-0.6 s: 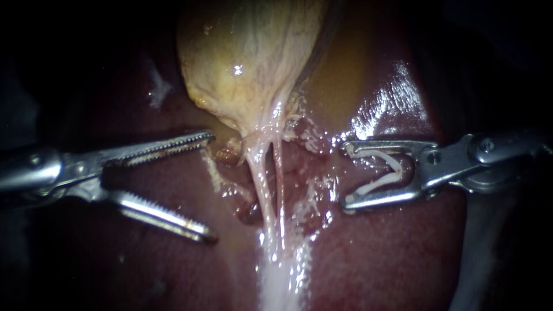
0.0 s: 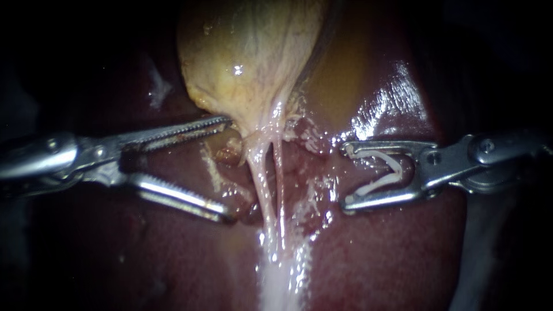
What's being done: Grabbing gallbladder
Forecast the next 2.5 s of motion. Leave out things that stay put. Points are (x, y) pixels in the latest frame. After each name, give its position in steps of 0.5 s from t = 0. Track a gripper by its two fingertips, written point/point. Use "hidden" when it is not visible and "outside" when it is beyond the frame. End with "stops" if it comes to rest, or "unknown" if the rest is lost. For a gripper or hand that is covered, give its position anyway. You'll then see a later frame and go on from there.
left gripper: (231, 121)/(234, 218) (247, 108)/(251, 187) (264, 130)/(270, 160) (259, 133)/(259, 141) (249, 130)/(249, 138) (240, 129)/(240, 137)

